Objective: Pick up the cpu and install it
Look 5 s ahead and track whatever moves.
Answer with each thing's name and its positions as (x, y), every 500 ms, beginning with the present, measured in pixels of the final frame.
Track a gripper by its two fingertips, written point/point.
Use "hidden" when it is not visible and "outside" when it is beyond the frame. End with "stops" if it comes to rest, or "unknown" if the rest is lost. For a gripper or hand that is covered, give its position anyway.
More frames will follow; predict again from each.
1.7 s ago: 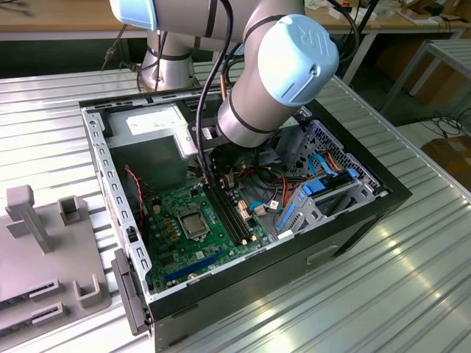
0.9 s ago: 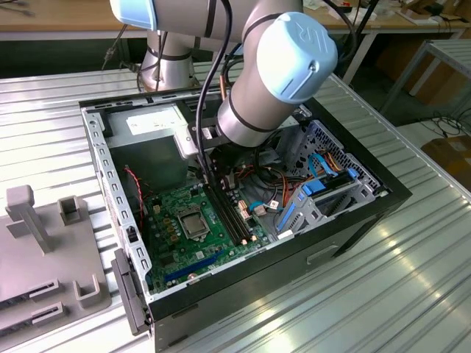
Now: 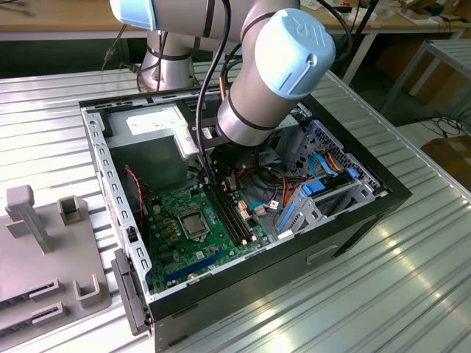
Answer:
gripper: (203, 179)/(203, 179) (203, 180)/(203, 181) (203, 181)/(204, 181) (204, 182)/(204, 182) (204, 183)/(204, 183) (205, 184)/(205, 185) (206, 186)/(206, 186) (207, 188)/(207, 188) stops

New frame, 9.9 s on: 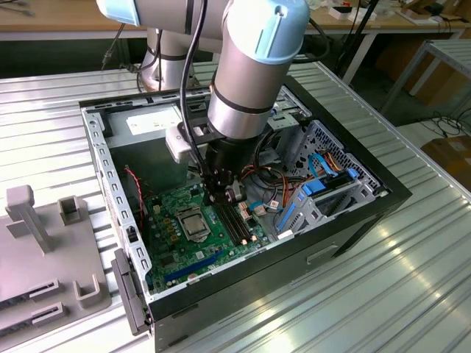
gripper: (210, 202)/(210, 203) (210, 204)/(210, 204) (211, 204)/(211, 205) (211, 205)/(211, 205) (211, 206)/(211, 206) (211, 207)/(211, 207) (212, 208)/(212, 208) (212, 209)/(212, 210) (212, 211)/(212, 211) stops

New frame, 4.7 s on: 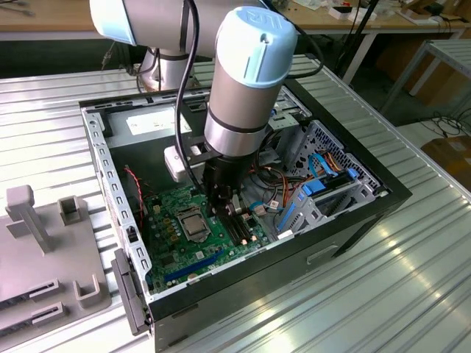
gripper: (213, 214)/(213, 214) (213, 215)/(213, 215) (213, 217)/(213, 217) (213, 218)/(213, 219) (213, 219)/(213, 220) (213, 221)/(213, 221) (213, 222)/(213, 222) (214, 224)/(214, 224) stops

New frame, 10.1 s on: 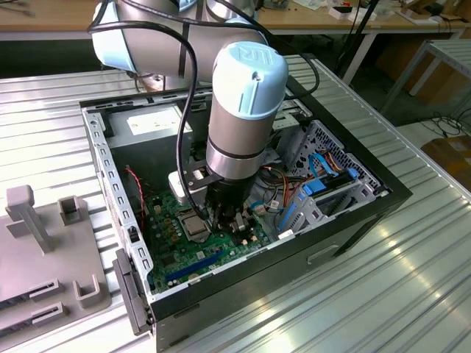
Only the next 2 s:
gripper: (218, 229)/(219, 229) (219, 227)/(219, 227) (220, 223)/(220, 223) (221, 220)/(221, 220) (214, 220)/(214, 220)

